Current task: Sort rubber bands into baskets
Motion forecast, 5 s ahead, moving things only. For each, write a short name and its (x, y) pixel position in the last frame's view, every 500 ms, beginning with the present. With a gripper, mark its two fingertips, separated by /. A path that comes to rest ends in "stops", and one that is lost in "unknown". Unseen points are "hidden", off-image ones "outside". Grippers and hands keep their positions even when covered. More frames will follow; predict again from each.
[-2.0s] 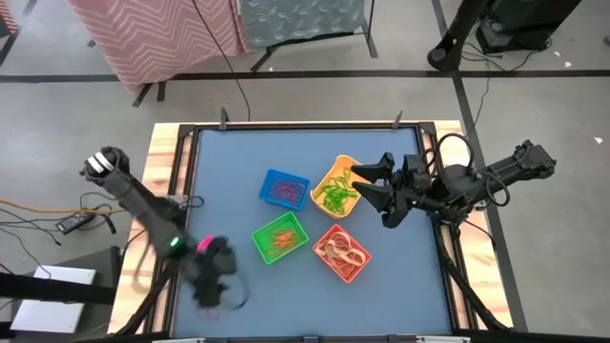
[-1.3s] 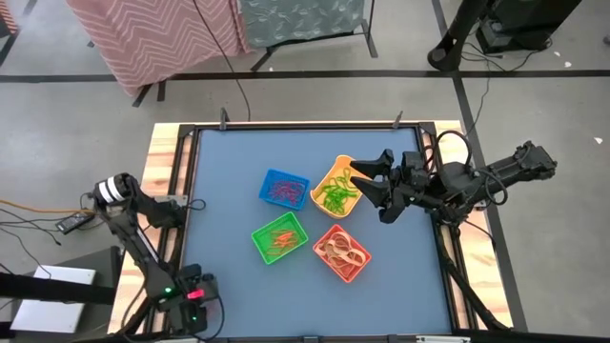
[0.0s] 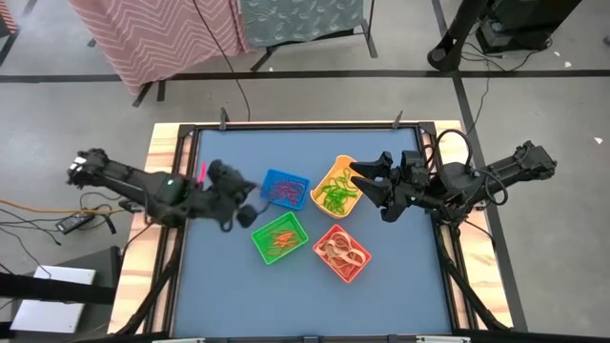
robot's left gripper: (255, 185)/(255, 185) (280, 169)/(280, 169) (294, 177)/(294, 177) (291, 178)/(296, 184) (273, 179)/(279, 189) (243, 183)/(244, 190) (236, 190)/(236, 191) stops
robot's right gripper: (352, 179)/(350, 165) (351, 180)/(349, 166) (347, 186)/(346, 173) (347, 187)/(346, 173) (348, 186)/(346, 173) (347, 180)/(346, 167) (344, 189)/(344, 182) (359, 209)/(359, 208) (368, 190)/(368, 190) (367, 195)/(367, 193) (372, 194)/(372, 192)

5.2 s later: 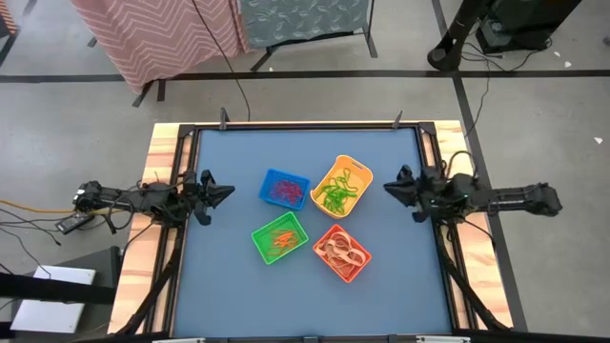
robot's left gripper: (235, 189)/(235, 190) (235, 184)/(235, 185) (235, 184)/(235, 185) (238, 205)/(238, 205) (239, 200)/(239, 201) stops
robot's right gripper: (383, 189)/(382, 186) (406, 176)/(404, 173) (406, 176)/(404, 173) (405, 176)/(404, 173) (405, 176)/(404, 173) (405, 176)/(404, 173) (405, 176)/(404, 173) (388, 191)/(387, 187) (380, 199)/(380, 196) stops

